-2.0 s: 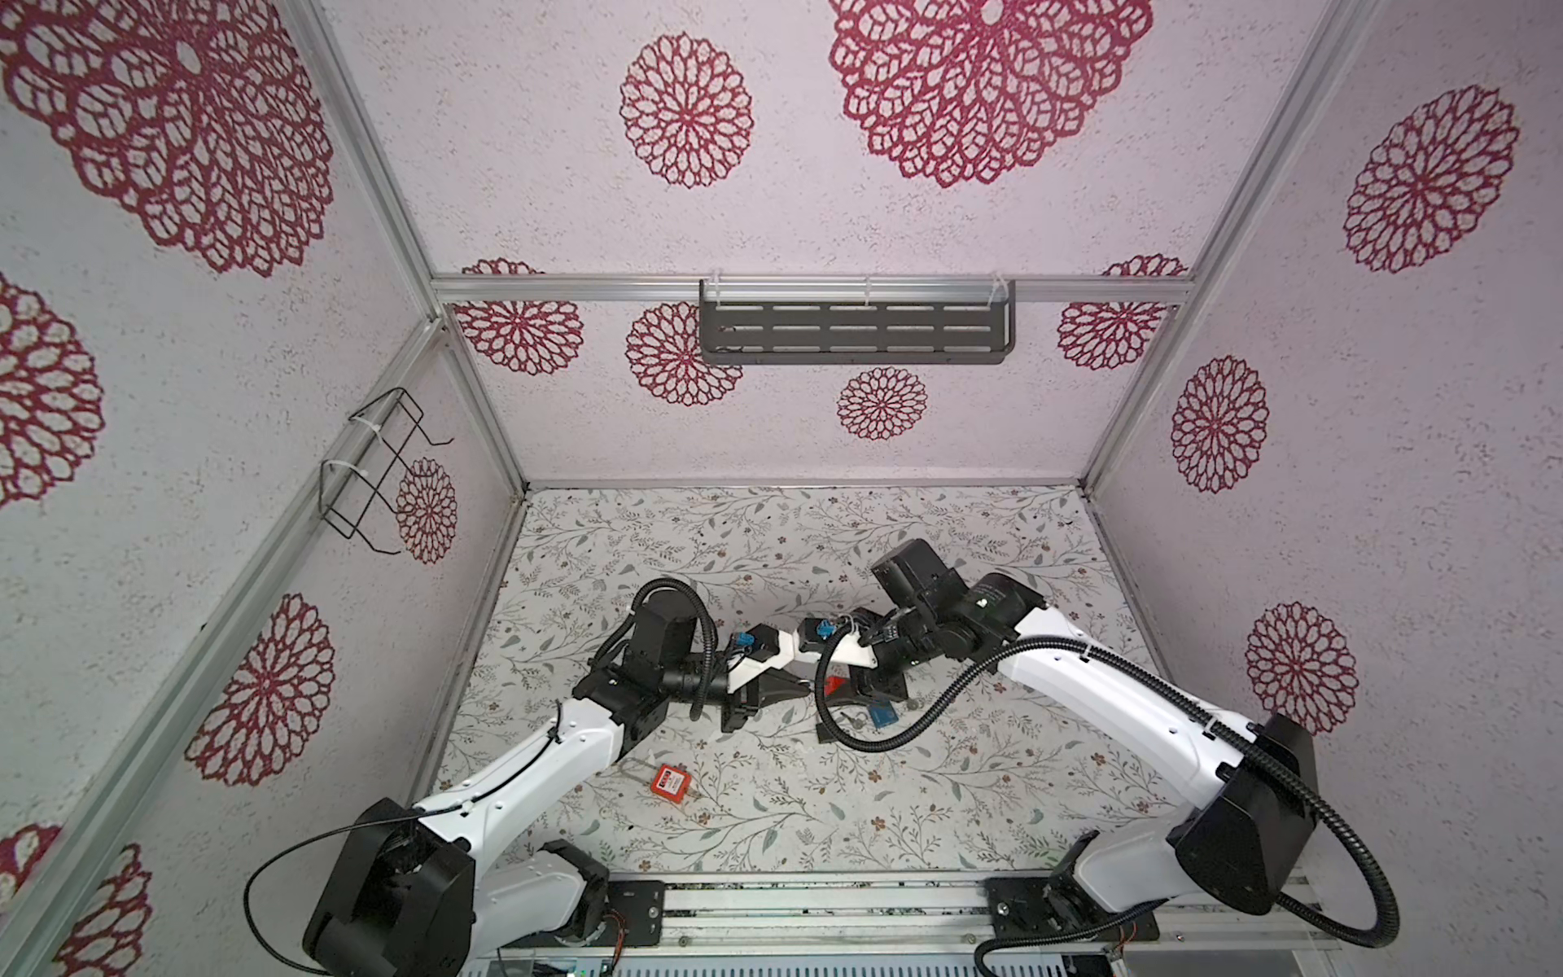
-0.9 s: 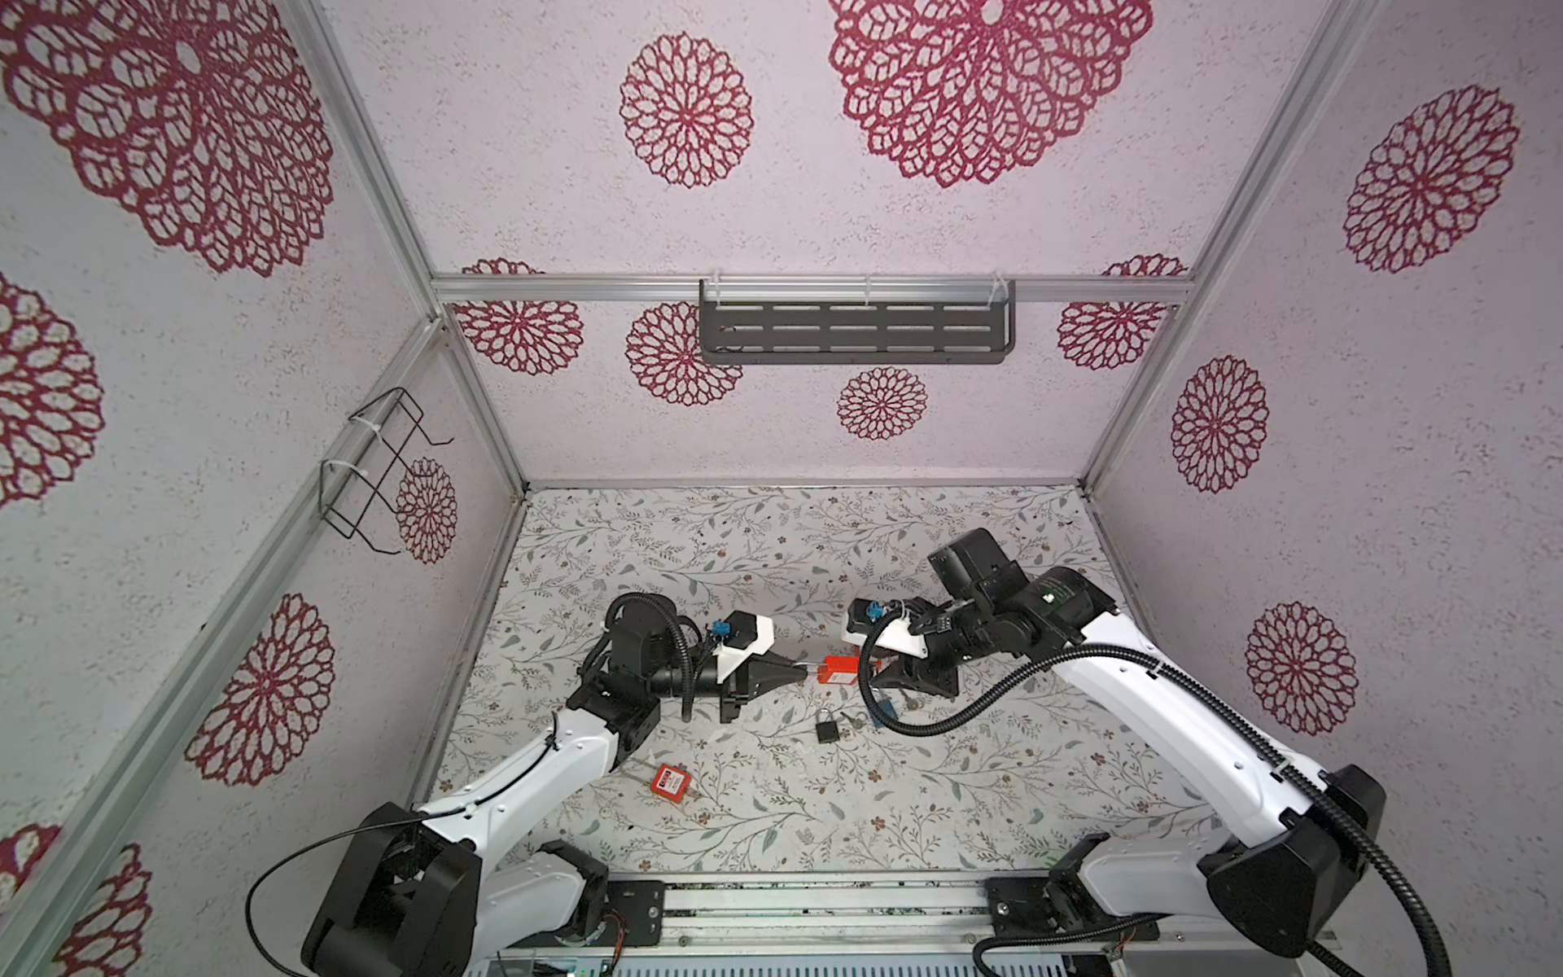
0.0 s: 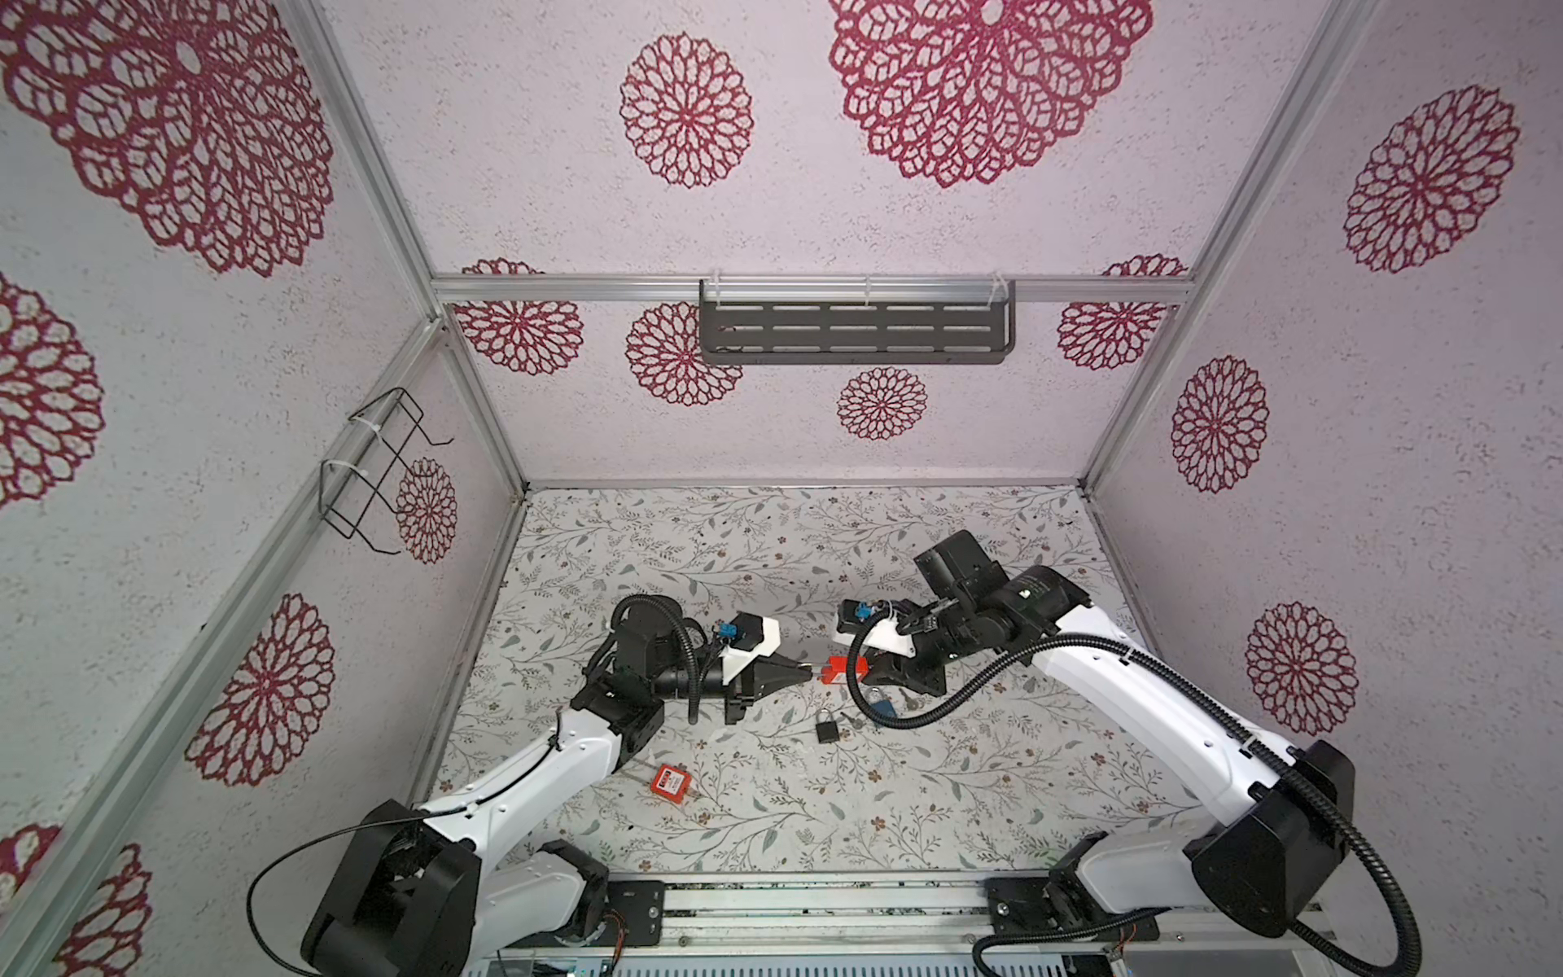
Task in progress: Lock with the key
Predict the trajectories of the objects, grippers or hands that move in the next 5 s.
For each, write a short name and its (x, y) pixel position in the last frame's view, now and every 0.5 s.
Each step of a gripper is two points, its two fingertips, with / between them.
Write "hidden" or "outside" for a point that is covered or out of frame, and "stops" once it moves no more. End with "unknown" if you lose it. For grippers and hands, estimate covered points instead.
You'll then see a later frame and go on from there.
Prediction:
robot's right gripper: (866, 680)/(866, 662) (864, 683)/(865, 655) (876, 695)/(876, 666) (875, 689)/(874, 676) (876, 693)/(876, 692) (877, 697)/(877, 695) (897, 699)/(897, 697) (901, 699)/(901, 698) (884, 699)/(884, 698) (874, 708)/(875, 707) (867, 709)/(868, 708)

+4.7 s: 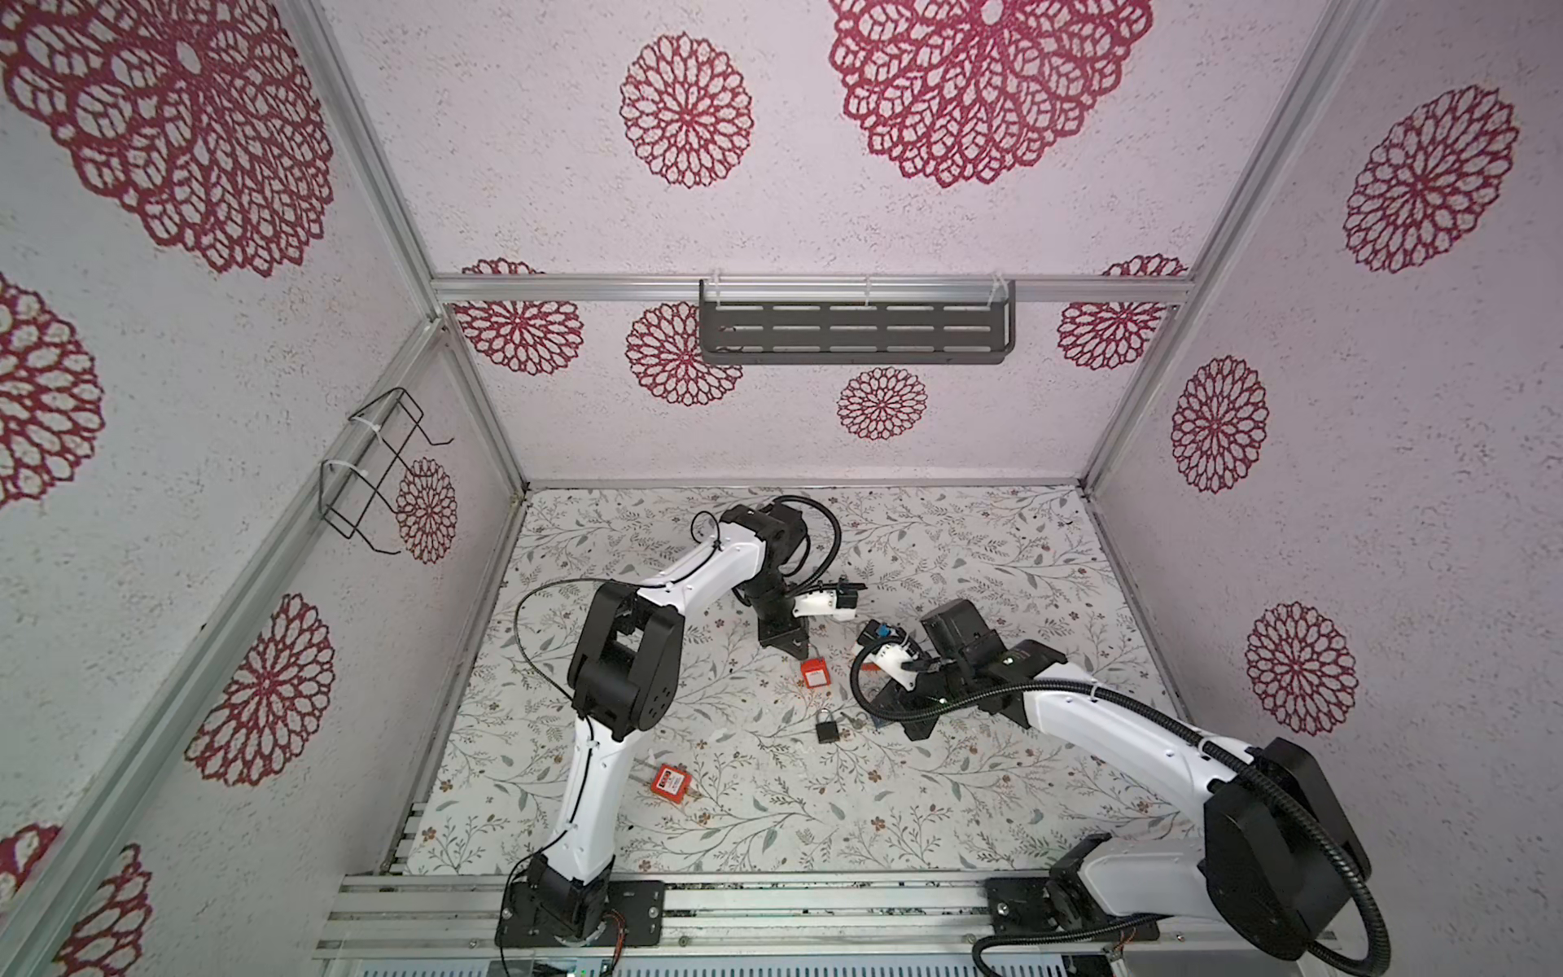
robot's left gripper: (804, 656)/(804, 657) (806, 645)/(807, 651) (805, 649)/(805, 654) (798, 634)/(801, 644) (773, 652)/(779, 662) (752, 637)/(761, 646) (735, 627)/(745, 634) stops
robot's right gripper: (872, 709)/(872, 708) (864, 707)/(865, 706) (864, 704)/(864, 704) (867, 687)/(868, 686) (855, 640)/(856, 640) (844, 637)/(845, 636) (828, 664)/(829, 663) (836, 666)/(836, 665) (834, 664)/(848, 658) (823, 648)/(840, 640) (808, 670)/(824, 660)

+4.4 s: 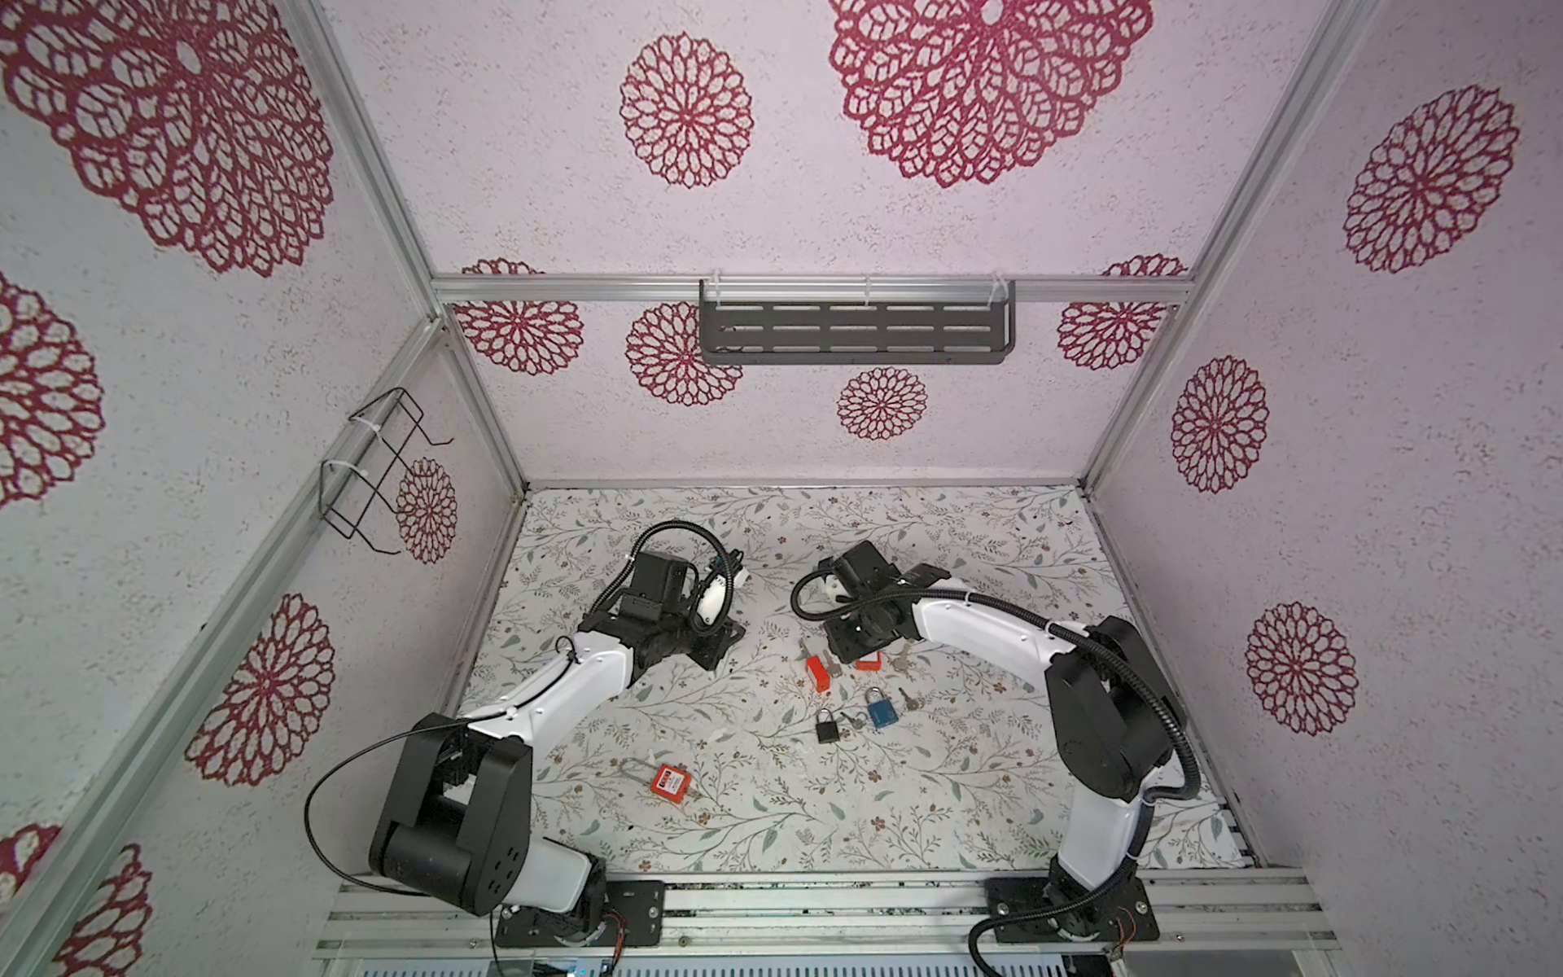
robot's left gripper: (732, 626)/(742, 633) (728, 629)/(738, 636) (724, 632)/(734, 639) (714, 630)/(724, 636) (700, 624)/(714, 631) (617, 598)/(640, 596) (561, 635)/(584, 617) (567, 647)/(588, 627) stops
robot's right gripper: (832, 648)/(848, 641) (808, 670)/(826, 660) (809, 667)/(818, 662) (788, 667)/(796, 664) (793, 667)/(817, 661) (737, 690)/(754, 666) (699, 779)/(708, 742) (688, 786)/(696, 748) (666, 806)/(674, 766) (665, 788)/(676, 749) (670, 784)/(676, 759)

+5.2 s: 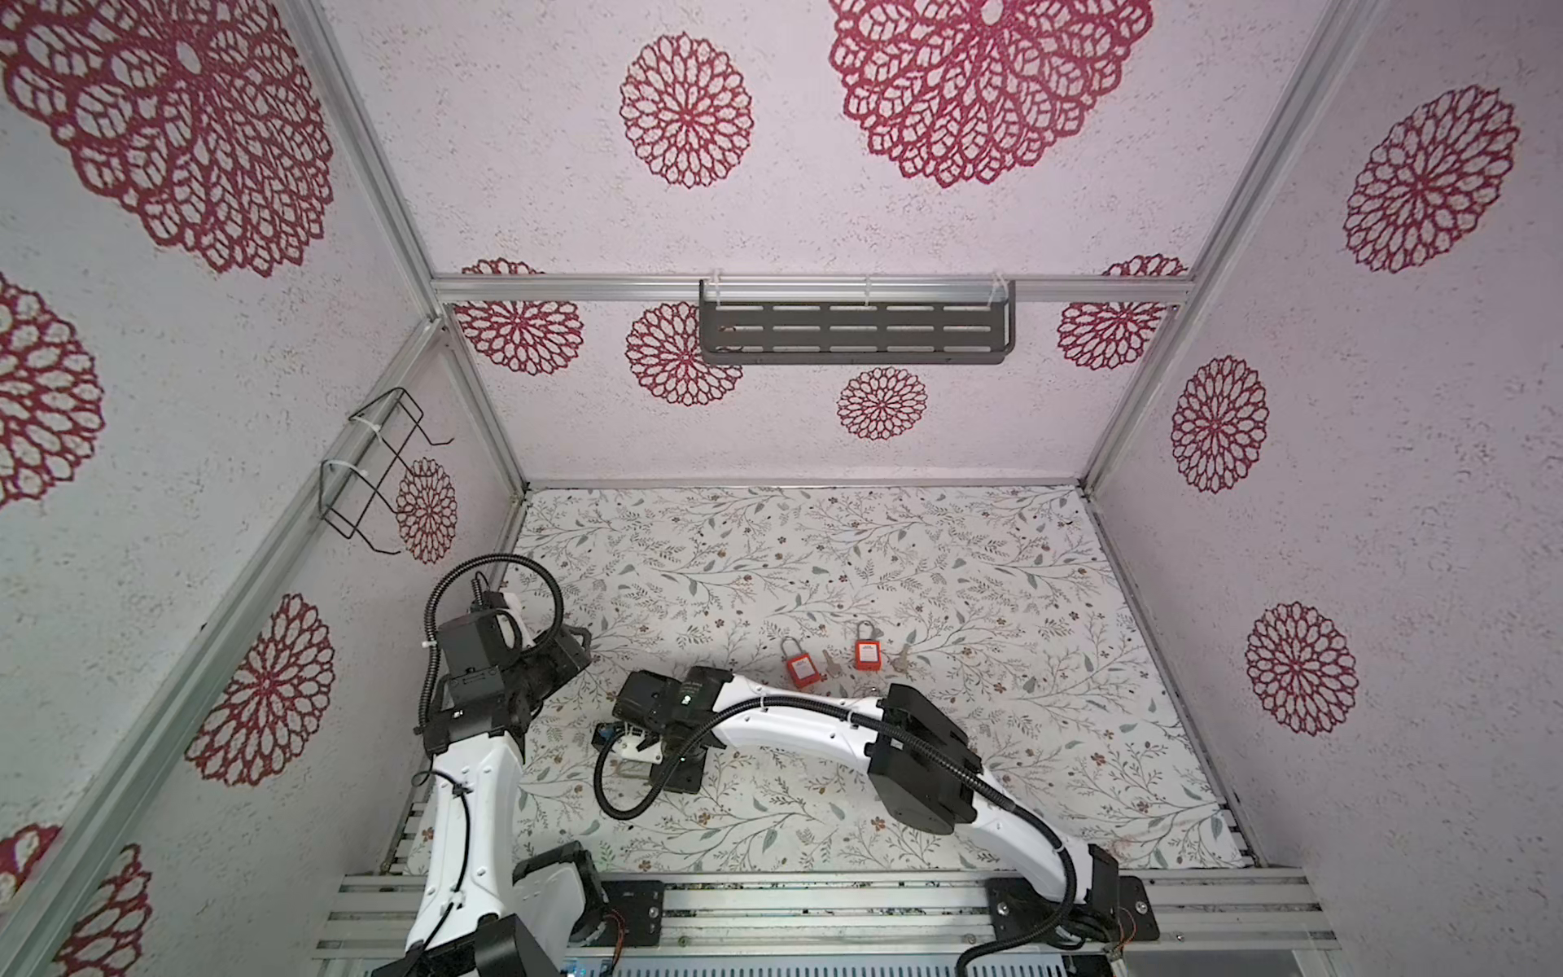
red padlock: hidden hidden (769, 650) (785, 651) (791, 645) (793, 645) (785, 647) (792, 651) stops
robot's left gripper: (563, 653)/(587, 633) (601, 596)/(619, 594) (706, 612)/(716, 632) (719, 628)/(727, 651) (733, 628)/(741, 643) (747, 626)/(752, 635) (733, 616)/(743, 641) (739, 633)/(744, 668) (756, 642)/(757, 666) (760, 647)/(760, 661) (761, 657)/(762, 660)
robot's right gripper: (671, 782)/(676, 758) (730, 678)/(737, 655) (779, 664)/(781, 640) (795, 664)/(797, 637) (801, 650)/(803, 623) (804, 647)/(805, 620) (807, 660)/(807, 633) stops

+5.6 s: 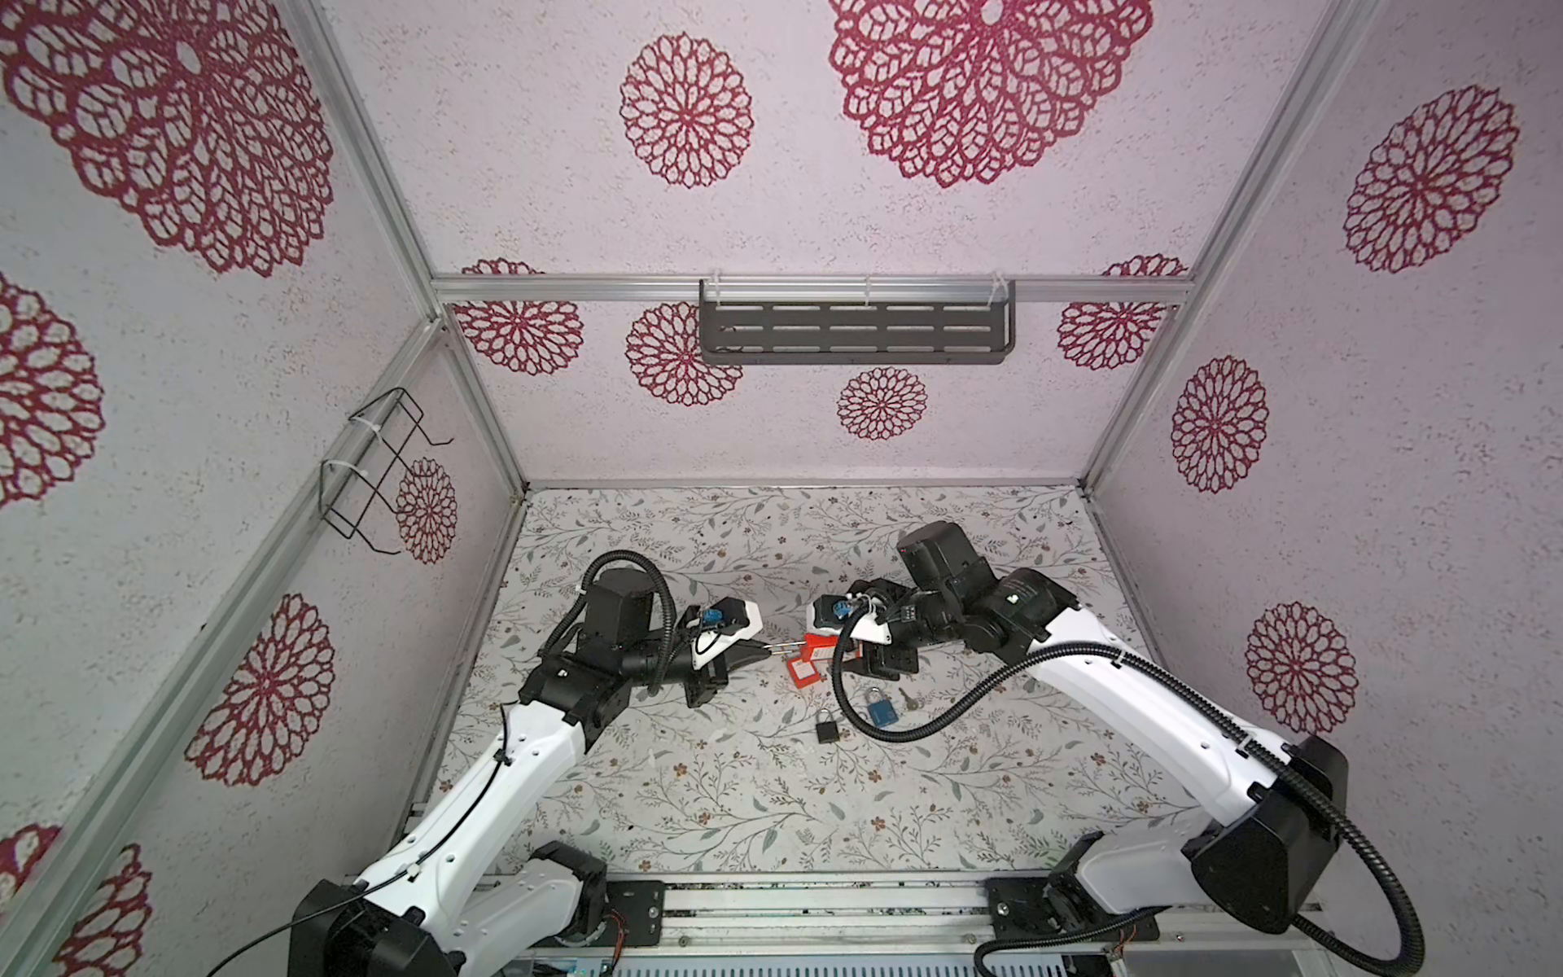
robot's right gripper: (836, 665)/(835, 614) (832, 659)/(830, 638) (833, 668)/(831, 654) (833, 669)/(831, 655) (834, 667)/(832, 653) (827, 670)/(821, 633) (881, 661)/(881, 616) (865, 652)/(863, 622) (856, 654)/(855, 633) (850, 656)/(849, 646) (856, 657)/(856, 650)

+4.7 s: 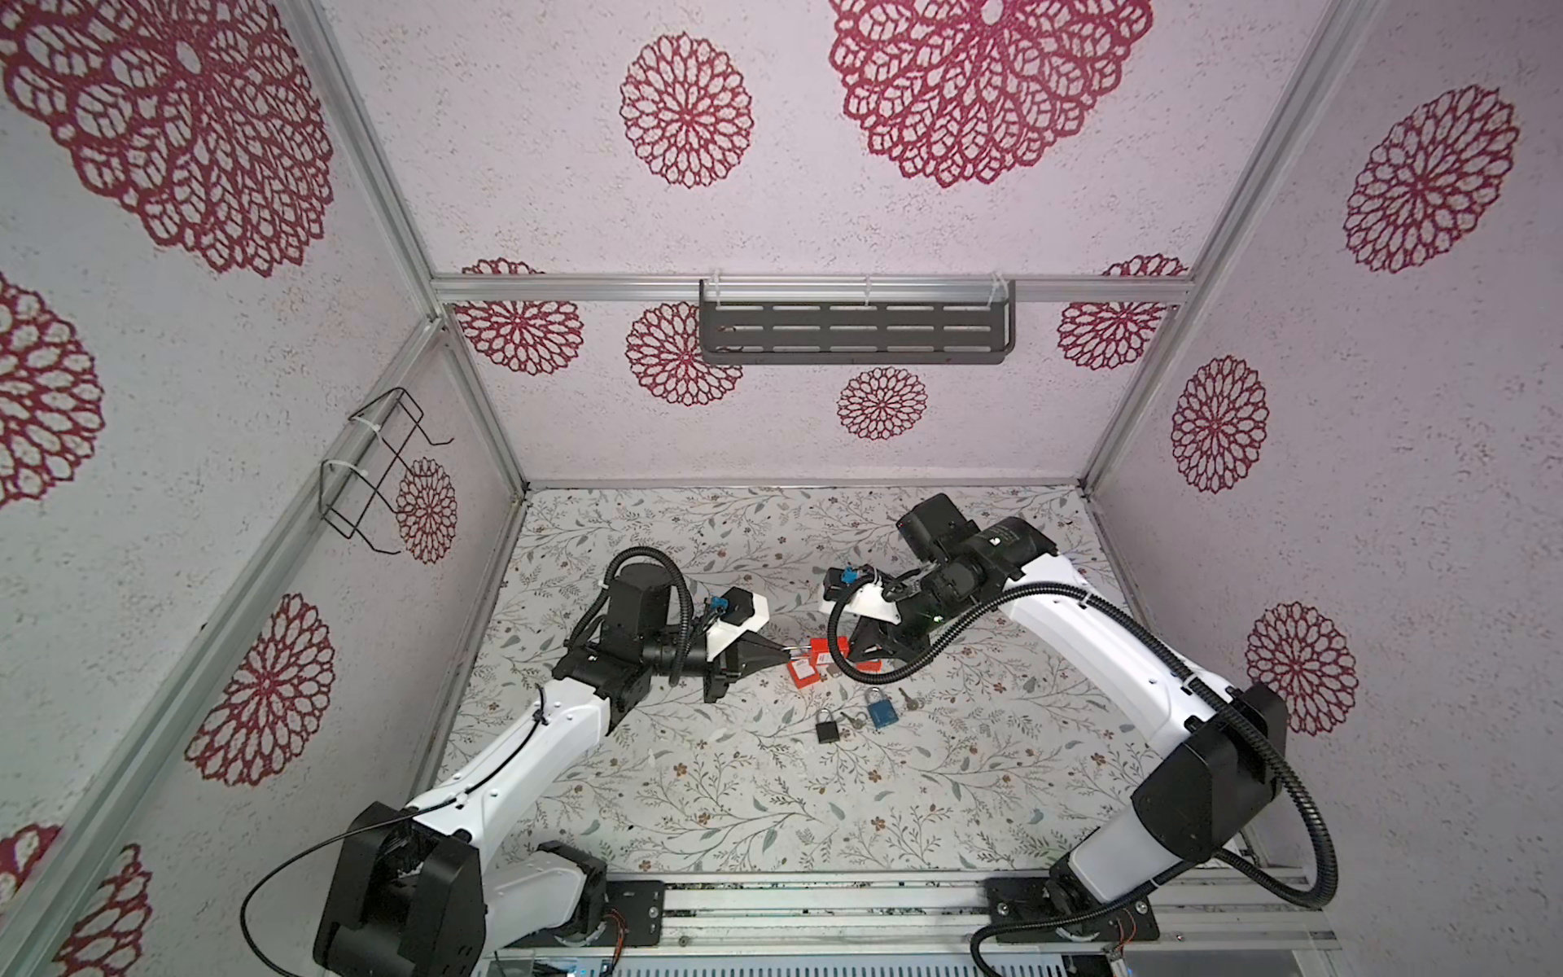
red padlock: (816, 650) (816, 650) (807, 653) (796, 656) (772, 678) (749, 704) (742, 703) stops
robot's left gripper: (788, 654)/(789, 657) (789, 654)/(790, 656) (787, 657)/(787, 660) (761, 658)/(761, 660) (742, 683)/(742, 685) (727, 689)/(727, 691) (725, 688)/(725, 690) (726, 675)/(726, 678) (731, 650)/(734, 682) (692, 588)/(726, 635) (640, 591)/(699, 619)
robot's right gripper: (852, 658)/(851, 650) (858, 657)/(858, 650) (860, 662)/(860, 660) (877, 668)/(876, 667) (871, 671)/(871, 670) (854, 679)/(854, 678) (851, 682)/(852, 681) (845, 689)/(846, 689) (831, 691)/(832, 691) (790, 687)/(791, 687) (774, 692)/(775, 691)

